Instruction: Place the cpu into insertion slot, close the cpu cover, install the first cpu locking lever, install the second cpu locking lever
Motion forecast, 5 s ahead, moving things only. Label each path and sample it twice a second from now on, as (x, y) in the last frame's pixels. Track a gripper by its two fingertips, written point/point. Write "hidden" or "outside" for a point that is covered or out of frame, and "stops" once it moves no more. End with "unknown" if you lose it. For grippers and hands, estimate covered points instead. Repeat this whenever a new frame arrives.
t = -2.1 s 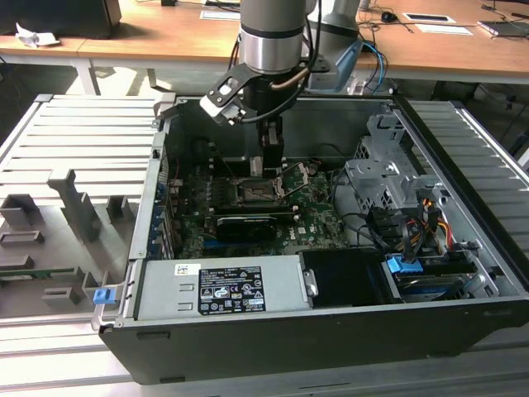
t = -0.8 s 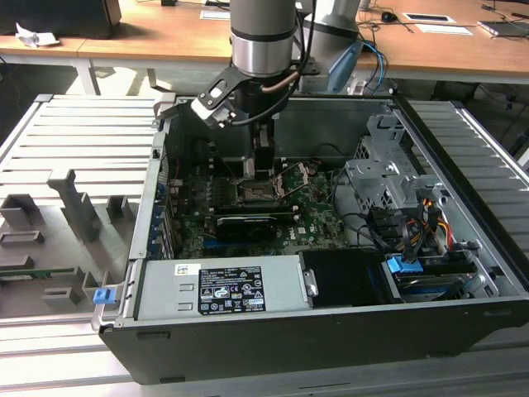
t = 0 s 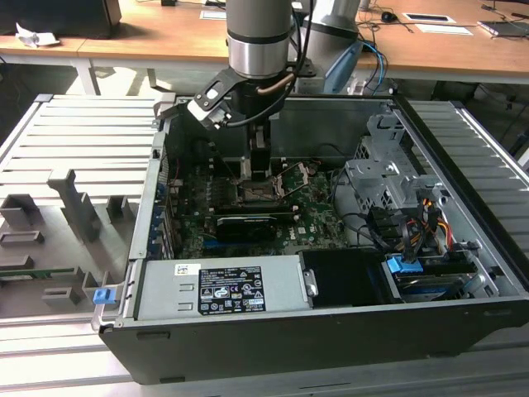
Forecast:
silver square CPU: (254, 169) (253, 170) (253, 172) (253, 174) (254, 176) (255, 178) (256, 180) (256, 184) (256, 186) stops
gripper: (259, 182)/(257, 164) (257, 184)/(256, 166) (257, 185)/(255, 167) (257, 186)/(255, 169) (258, 187)/(255, 170) (259, 188)/(256, 170) (260, 189)/(257, 172) (261, 195)/(258, 177) (261, 198)/(257, 181) stops

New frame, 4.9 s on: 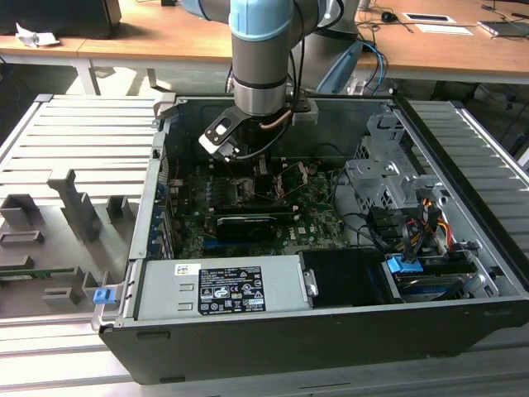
gripper: (260, 201)/(258, 184) (261, 201)/(258, 184) (260, 201)/(258, 184) (260, 202)/(258, 185) (260, 202)/(258, 185) (260, 203)/(258, 183) (261, 201)/(258, 181) (260, 194)/(259, 185) (259, 189)/(259, 189) stops

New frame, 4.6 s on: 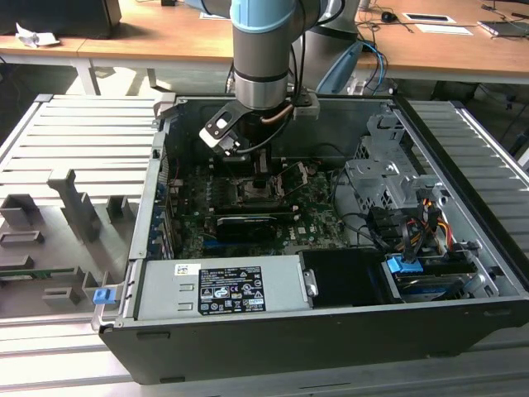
gripper: (259, 189)/(259, 189) (259, 189)/(259, 189) (259, 189)/(259, 189) (264, 189)/(264, 189) (264, 188)/(264, 188) (267, 188)/(267, 187) (267, 186)/(267, 185) (271, 185)/(271, 185) (271, 184)/(271, 183) (274, 183)/(274, 183) (275, 180)/(274, 180)

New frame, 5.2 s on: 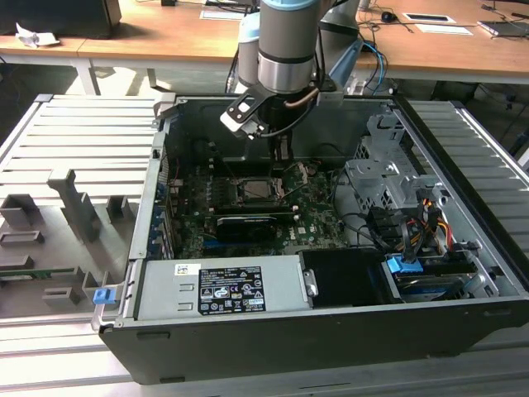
gripper: (276, 179)/(276, 179) (278, 175)/(278, 175) (281, 172)/(281, 172) (286, 172)/(286, 171) (295, 172)/(295, 171) (302, 171)/(302, 171) (306, 170)/(305, 170) (309, 170)/(309, 170) (317, 171)/(317, 170) (316, 174)/(316, 174) (316, 177)/(316, 176)

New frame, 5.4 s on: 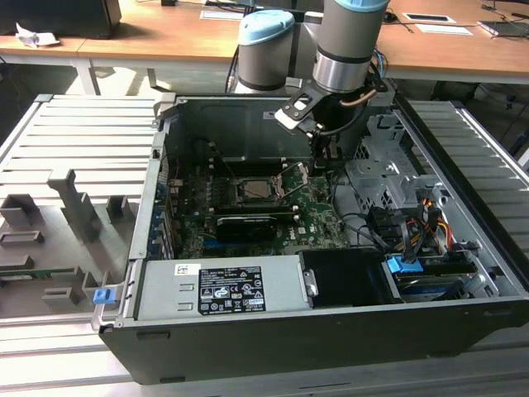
metal CPU socket cover: (292, 179) (291, 179) (290, 179) (288, 178) (286, 177) (285, 176) (284, 176) (283, 175) (280, 175) (278, 175) (275, 175)
gripper: (316, 177)/(316, 177) (315, 176)/(315, 176) (313, 176)/(313, 175) (309, 176)/(309, 176) (304, 176)/(304, 176) (302, 176)/(302, 176) (301, 176)/(301, 176) (299, 176)/(298, 176) (295, 176)/(295, 176) (288, 176)/(288, 176) (282, 176)/(282, 176)

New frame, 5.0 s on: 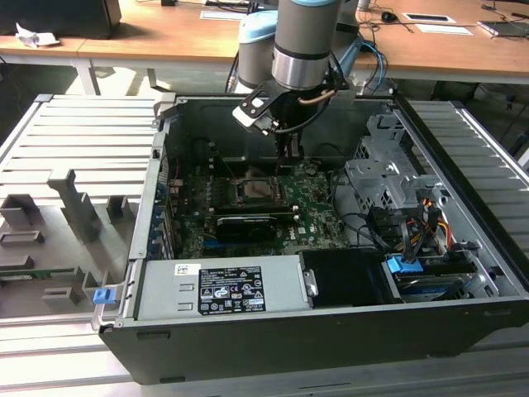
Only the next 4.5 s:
metal CPU socket cover: (275, 175) (271, 177) (268, 180) (264, 183) (260, 186) (259, 187) stops
gripper: (282, 176)/(282, 176) (274, 177)/(274, 176) (269, 179)/(269, 179) (261, 182)/(261, 182) (258, 182)/(258, 182) stops

